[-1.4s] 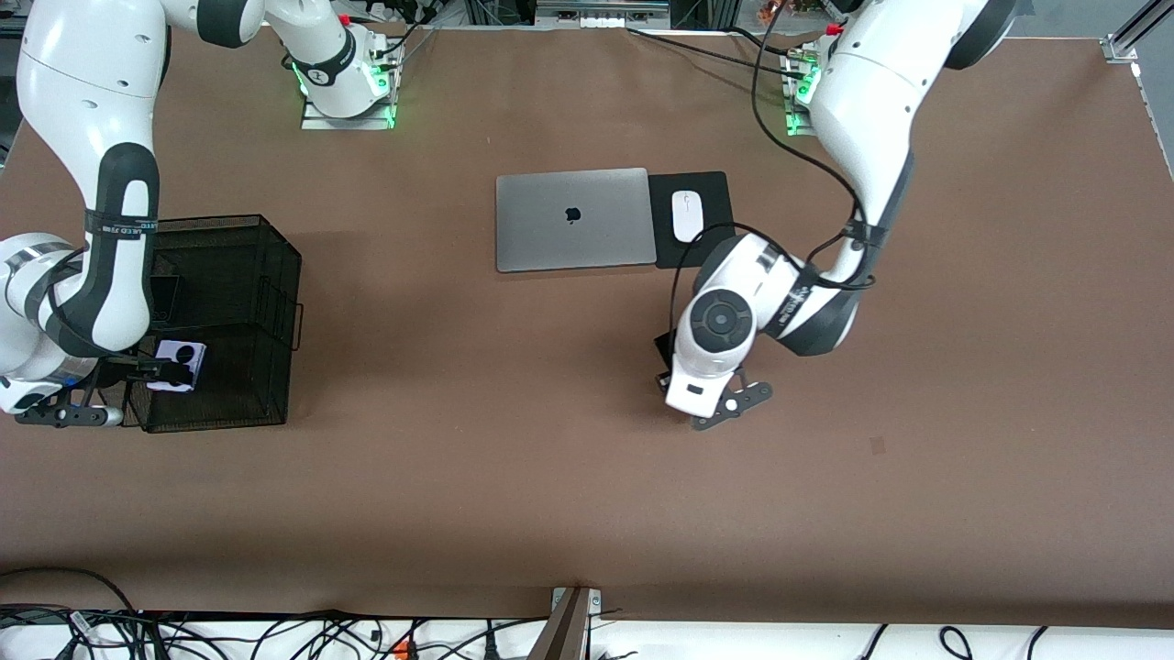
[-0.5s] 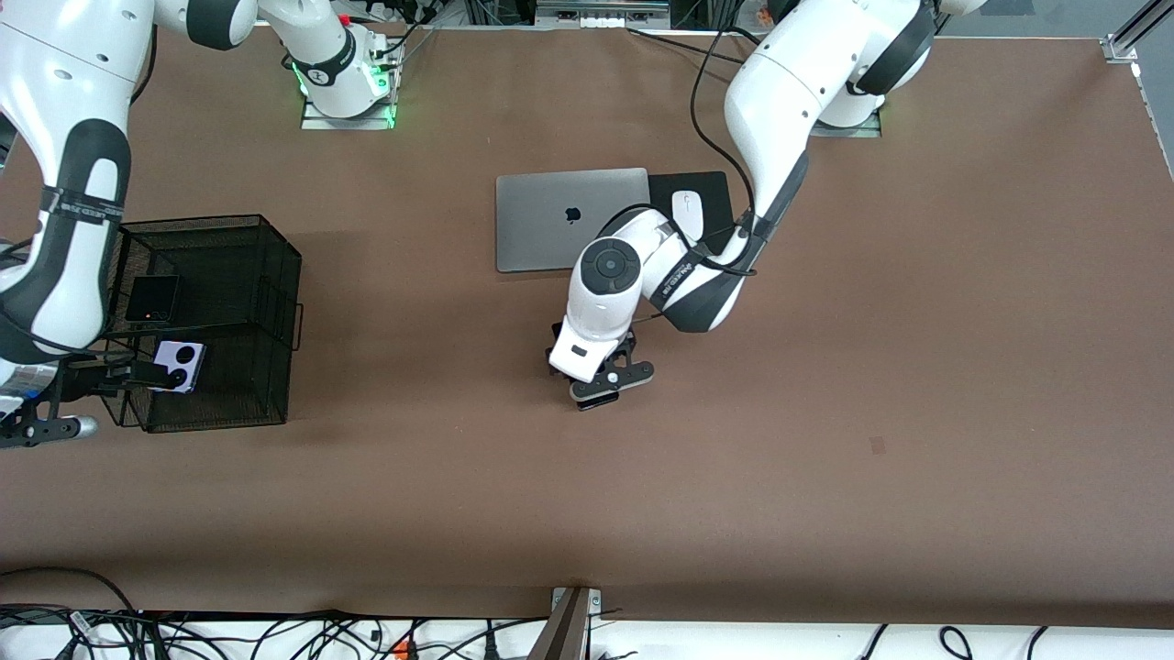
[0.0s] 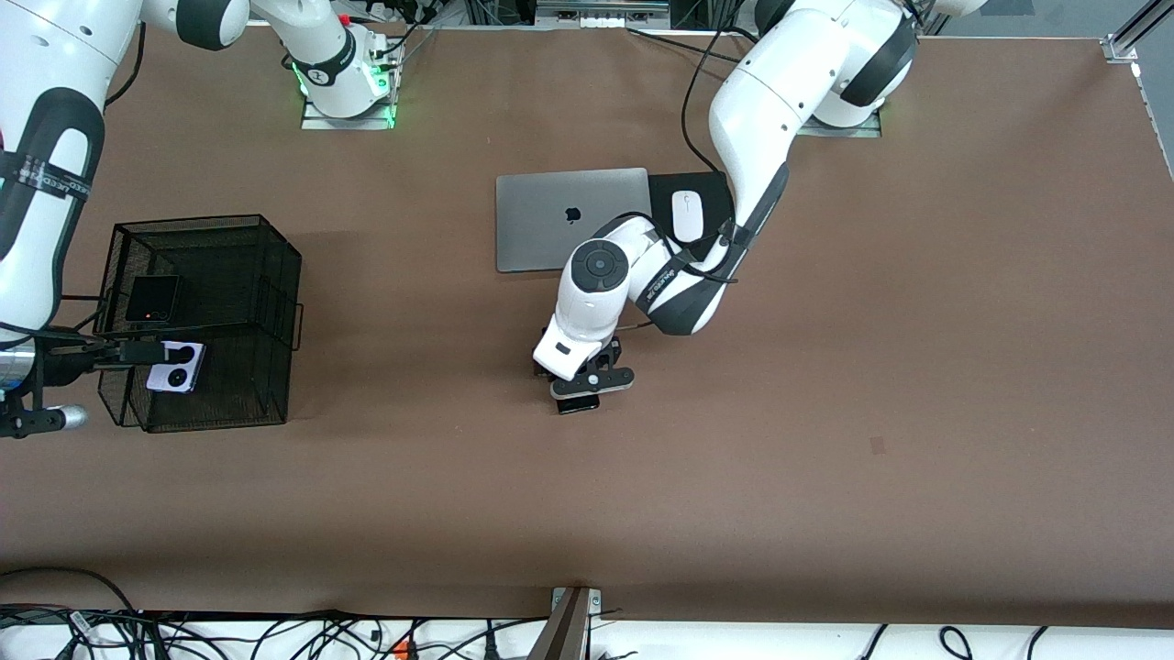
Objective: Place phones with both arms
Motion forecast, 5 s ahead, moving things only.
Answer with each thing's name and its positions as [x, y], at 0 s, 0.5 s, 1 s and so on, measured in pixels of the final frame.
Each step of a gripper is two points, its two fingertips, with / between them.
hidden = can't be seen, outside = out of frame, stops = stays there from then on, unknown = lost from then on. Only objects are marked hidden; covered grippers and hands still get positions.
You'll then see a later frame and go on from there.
robot's left gripper: [549, 375]/[589, 368] [548, 369]/[588, 368] [541, 366]/[589, 365] [593, 383]/[643, 383] [686, 389]/[740, 396] [810, 392]/[867, 409] [887, 383]/[952, 398] [939, 324]/[1017, 335] [972, 246]/[1056, 257] [978, 205]/[1063, 214] [991, 191]/[1077, 200]
robot's right gripper: [126, 363]/[176, 357] [165, 343]/[210, 345] [195, 334]/[242, 343] [262, 324]/[314, 341] [379, 336]/[434, 355] [505, 361]/[559, 366] [539, 380]/[588, 369] [545, 379]/[591, 367] stops

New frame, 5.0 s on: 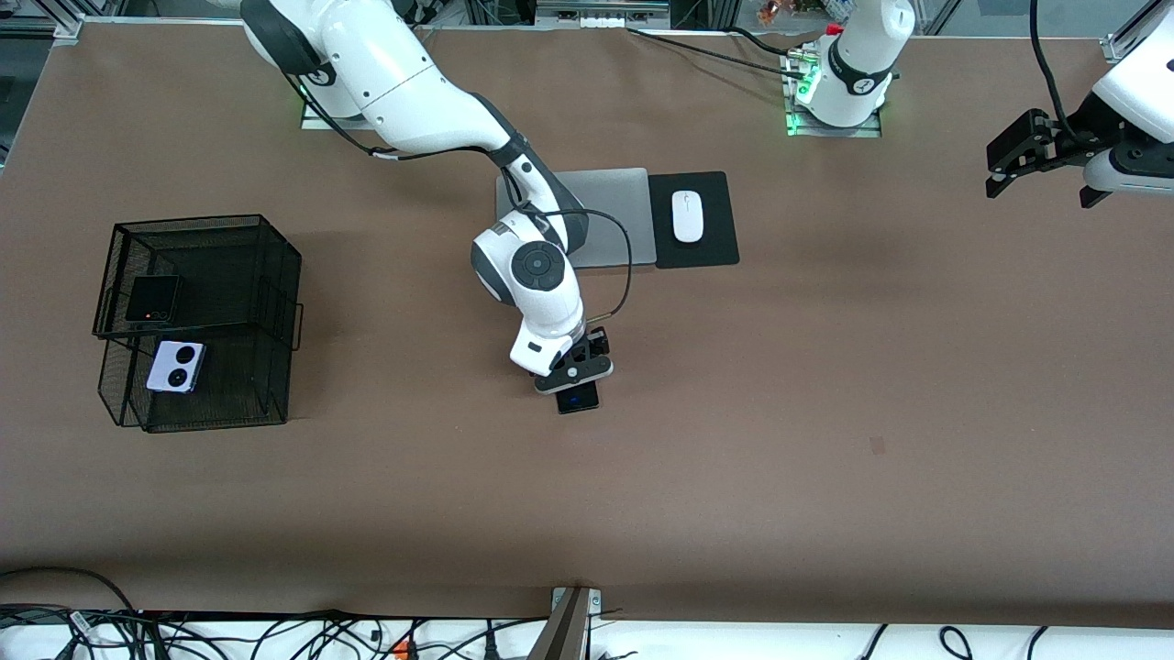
black smartphone: [574, 370] [508, 371] [441, 372] [361, 360] [259, 328] [206, 305] [204, 294] [207, 288] [209, 280] [214, 279] [219, 278]
robot's left gripper: [991, 191]/[1077, 199] [994, 192]/[1079, 199] [1006, 193]/[1090, 199] [1018, 177]/[1101, 181] [1032, 179]/[1118, 182] [1017, 219]/[1100, 223] [996, 238]/[1076, 244] stops
robot's right gripper: [552, 375]/[590, 363] [542, 365]/[580, 353] [480, 372]/[524, 364] [298, 361]/[350, 358] [193, 327]/[244, 326] [184, 295]/[233, 293] [191, 290]/[236, 289] [190, 285]/[235, 283] [190, 275]/[235, 274] [194, 271]/[238, 270] [202, 274]/[244, 274]

